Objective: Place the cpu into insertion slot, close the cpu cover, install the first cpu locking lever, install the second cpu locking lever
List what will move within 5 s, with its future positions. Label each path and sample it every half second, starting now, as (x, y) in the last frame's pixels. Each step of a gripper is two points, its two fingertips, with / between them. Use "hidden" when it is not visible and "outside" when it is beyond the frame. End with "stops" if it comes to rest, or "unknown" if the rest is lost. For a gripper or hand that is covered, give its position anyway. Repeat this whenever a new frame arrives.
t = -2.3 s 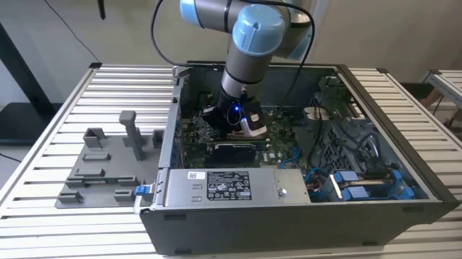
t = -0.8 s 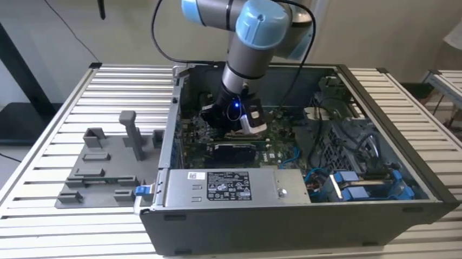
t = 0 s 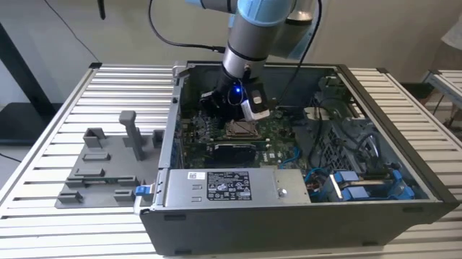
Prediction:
gripper: (221, 127)/(221, 127) (222, 122)/(222, 122) (225, 122)/(225, 122) (227, 120)/(227, 120) (230, 119)/(230, 119) (235, 119)/(234, 119) (236, 119)/(236, 119) (237, 121)/(237, 121) (236, 122)/(236, 122) (234, 125)/(234, 125) (232, 127)/(231, 127)

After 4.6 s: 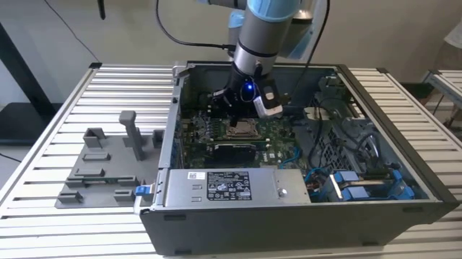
gripper: (234, 125)/(233, 125) (231, 128)/(231, 128) (229, 130)/(228, 130) (227, 133)/(227, 133) (226, 134)/(226, 134) (226, 135)/(226, 135) (226, 136)/(225, 136) stops

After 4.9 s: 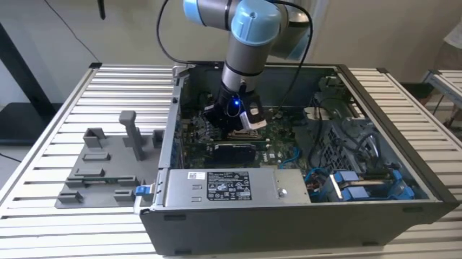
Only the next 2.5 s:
gripper: (224, 139)/(224, 138) (224, 139)/(223, 139) (222, 140)/(222, 140) (221, 140)/(221, 140) (221, 135)/(221, 135) (221, 130)/(221, 130)

